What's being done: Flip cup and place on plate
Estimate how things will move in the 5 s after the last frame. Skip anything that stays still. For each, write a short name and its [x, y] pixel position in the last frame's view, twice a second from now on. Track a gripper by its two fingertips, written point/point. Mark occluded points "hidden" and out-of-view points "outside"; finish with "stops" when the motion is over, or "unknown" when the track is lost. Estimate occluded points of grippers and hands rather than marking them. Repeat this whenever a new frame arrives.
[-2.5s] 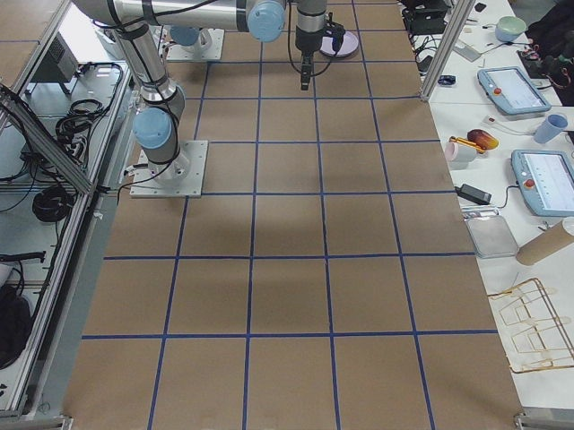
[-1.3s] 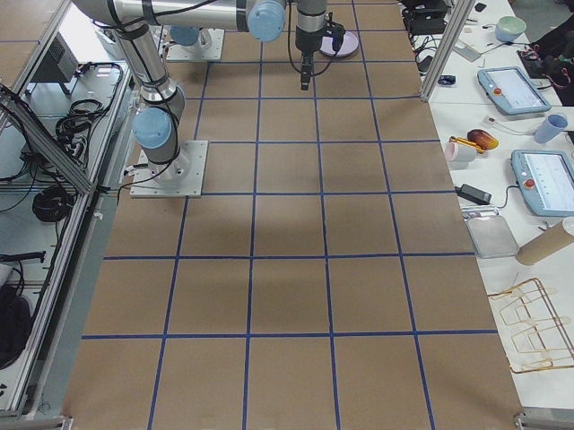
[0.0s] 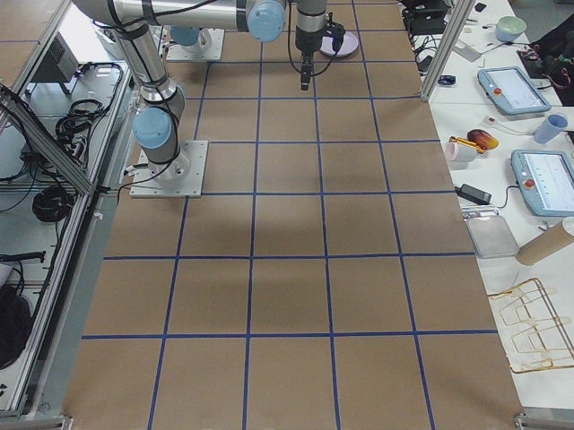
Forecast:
robot's left gripper: outside/[305, 1] outside/[305, 1] outside/[305, 2] outside/[305, 1] outside/[305, 1] outside/[305, 0] outside outside outside outside outside

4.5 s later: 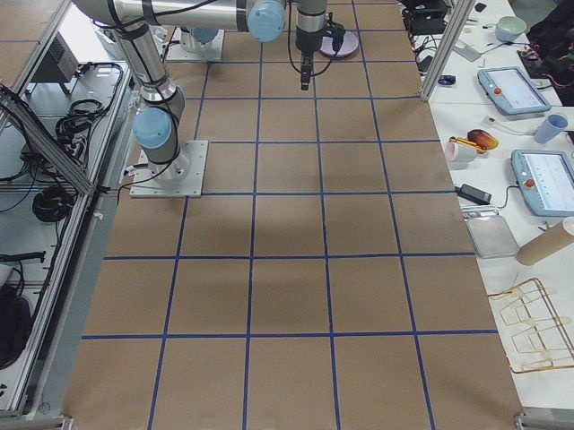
robot's left gripper: outside outside outside outside [268, 3]/[269, 4] [269, 10]/[270, 9] [267, 13]/[268, 12] [266, 16]/[268, 14] [267, 17]/[268, 16] [271, 10]/[271, 9] [276, 1]/[276, 1]

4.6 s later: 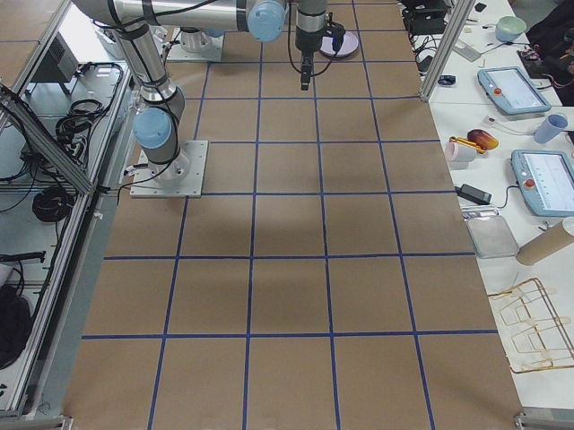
light teal cup: hidden hidden hidden hidden [330, 3] [334, 9] [338, 16] [342, 23] [341, 27] stops
robot's left gripper: [272, 7]/[273, 7] outside outside outside outside [328, 9]/[327, 10] [331, 22]/[330, 23] [331, 28]/[331, 29] [330, 32]/[329, 33] [330, 33]/[327, 37] [333, 24]/[327, 33]

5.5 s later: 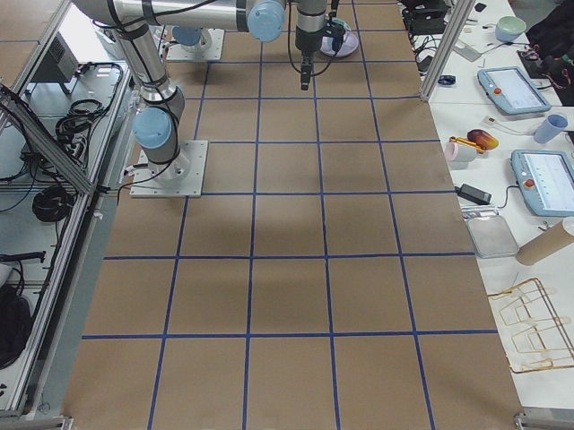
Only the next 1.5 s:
robot's left gripper: [329, 7]/[327, 17] outside/[322, 2] outside outside

